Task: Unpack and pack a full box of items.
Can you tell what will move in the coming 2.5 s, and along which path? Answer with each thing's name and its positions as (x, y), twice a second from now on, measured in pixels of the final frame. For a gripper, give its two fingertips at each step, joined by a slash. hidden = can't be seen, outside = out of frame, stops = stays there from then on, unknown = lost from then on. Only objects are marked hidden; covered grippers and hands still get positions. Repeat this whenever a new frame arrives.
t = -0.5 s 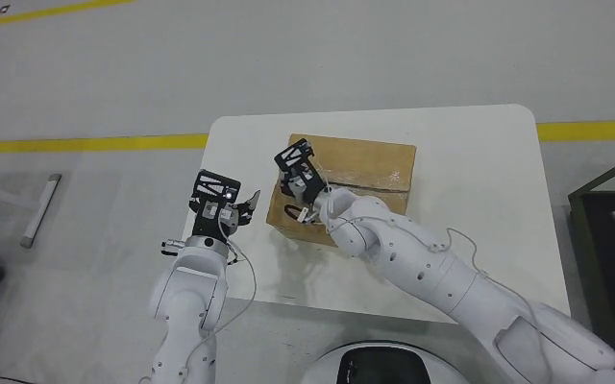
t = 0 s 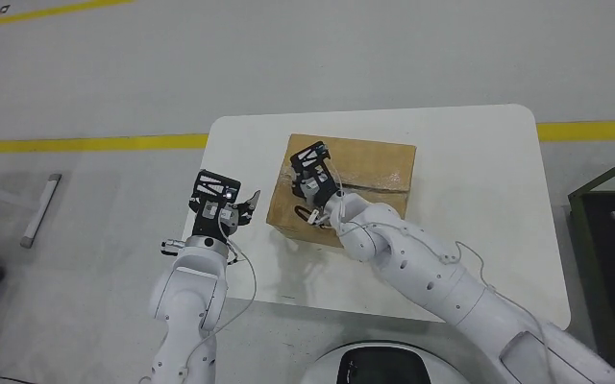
left gripper: (210, 175)/(259, 190) (210, 175)/(259, 190) (210, 175)/(259, 190) (207, 173)/(258, 192) (191, 169)/(252, 199) (184, 172)/(244, 204)
right gripper: (294, 172)/(298, 170) (331, 172)/(334, 170) (389, 172)/(394, 169) (406, 170)/(412, 167) (448, 175)/(462, 170) (452, 190)/(486, 180)

